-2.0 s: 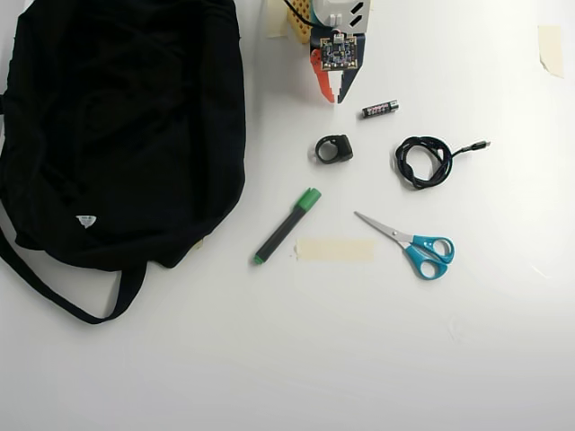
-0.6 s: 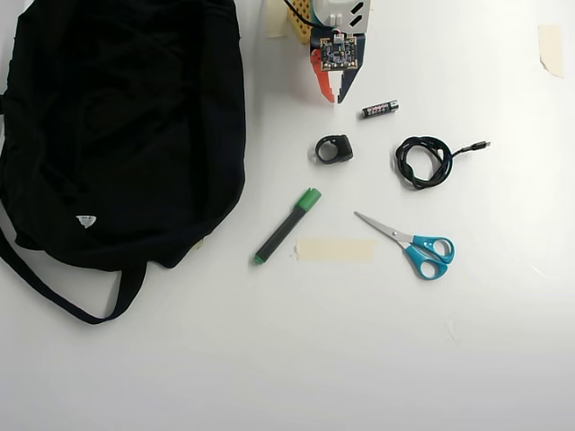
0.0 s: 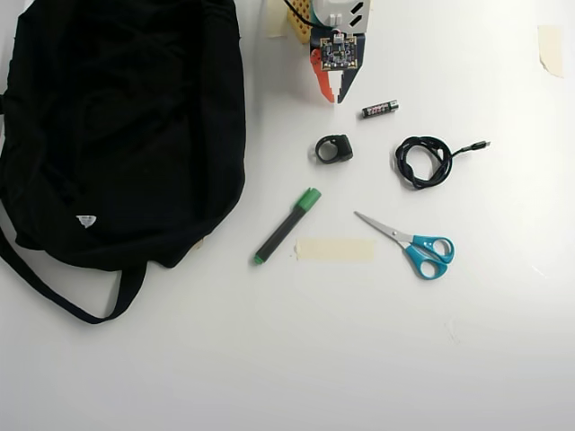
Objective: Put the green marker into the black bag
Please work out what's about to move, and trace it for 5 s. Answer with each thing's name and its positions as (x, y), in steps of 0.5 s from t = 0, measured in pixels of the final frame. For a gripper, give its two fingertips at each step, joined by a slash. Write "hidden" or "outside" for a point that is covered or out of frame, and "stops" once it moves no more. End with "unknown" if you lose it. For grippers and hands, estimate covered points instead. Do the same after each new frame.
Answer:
gripper: (338, 104)/(338, 104) (338, 104)/(338, 104) (338, 104)/(338, 104) (341, 108)/(341, 109) (347, 114)/(347, 114) (337, 135)/(337, 135) (331, 169)/(331, 169) (331, 214)/(331, 214) (332, 245)/(332, 245) (333, 248)/(333, 248) (324, 248)/(323, 248)

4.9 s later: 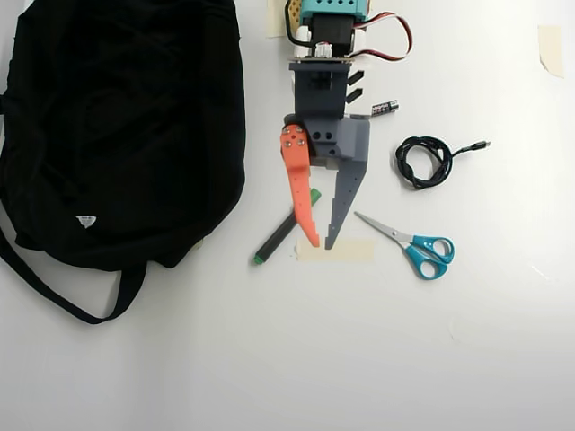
gripper: (321, 247)/(321, 247) (320, 248)/(320, 248) (319, 229)/(319, 229) (321, 211)/(320, 211) (321, 198)/(321, 198) (321, 197)/(321, 197) (321, 197)/(321, 197) (316, 196)/(316, 197) (308, 196)/(307, 196) (306, 200)/(306, 200) (305, 212)/(305, 212)

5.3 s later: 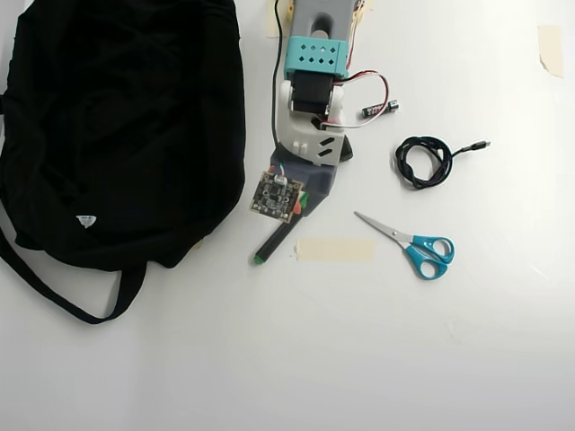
gripper: (304, 222)/(304, 222) (303, 223)/(303, 223) (303, 222)/(293, 226) (305, 215)/(291, 221) (309, 224)/(292, 232) (317, 226)/(294, 238) (323, 220)/(293, 235) (326, 219)/(296, 233) (325, 223)/(296, 237) (325, 228)/(296, 242) (324, 229)/(295, 243)

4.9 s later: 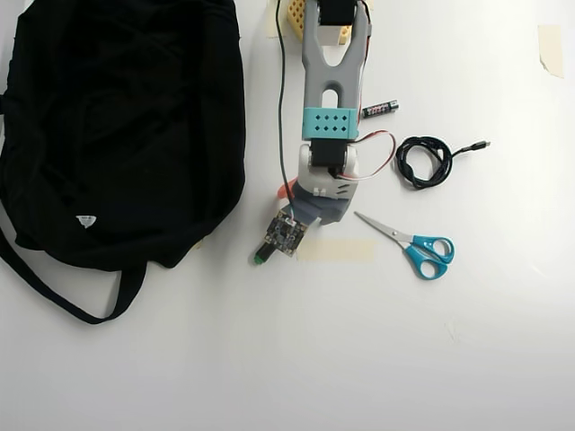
gripper: (325, 229)/(296, 243) (320, 230)/(295, 241) (320, 230)/(302, 238) (318, 230)/(304, 237) (318, 229)/(304, 236) (315, 228)/(306, 233) (313, 228)/(307, 230) stops

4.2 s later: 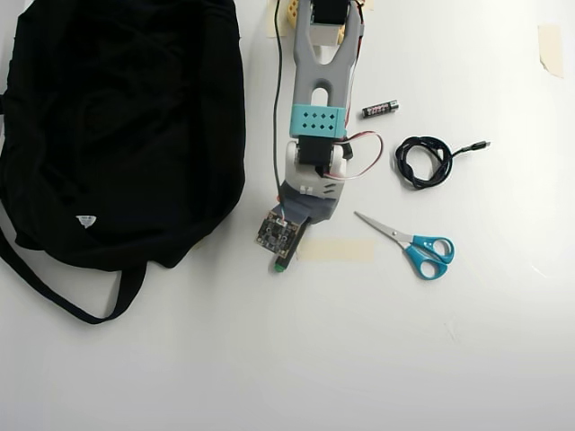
green marker: (297, 228) (297, 227) (297, 226) (297, 224) (302, 222) (310, 215) (319, 208) (327, 199) (329, 194) (330, 190) (327, 186)
gripper: (313, 227)/(308, 230) (313, 228)/(308, 231) (314, 224)/(309, 227) (314, 223)/(309, 226) (314, 219)/(309, 222) (317, 212)/(313, 216) (325, 203)/(320, 207) (334, 196)/(329, 199) (334, 192)/(329, 195) (335, 189)/(330, 192) (335, 185)/(330, 189)

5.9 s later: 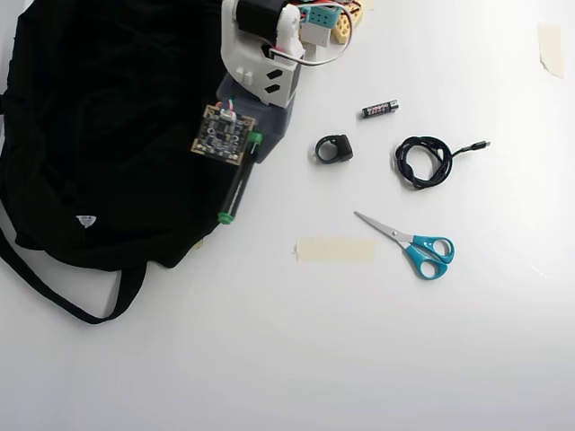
green marker: (243, 172) (188, 123) (132, 74) (100, 48) (121, 82) (135, 103) stops
gripper: (253, 172)/(246, 173) (182, 134)/(175, 133) (136, 72)/(130, 69) (108, 60)/(102, 55) (108, 60)/(63, 31) (112, 69)/(107, 66) (155, 102)/(155, 102) (275, 120)/(275, 120) (313, 112)/(313, 112) (321, 108)/(320, 108) (325, 106)/(325, 106)

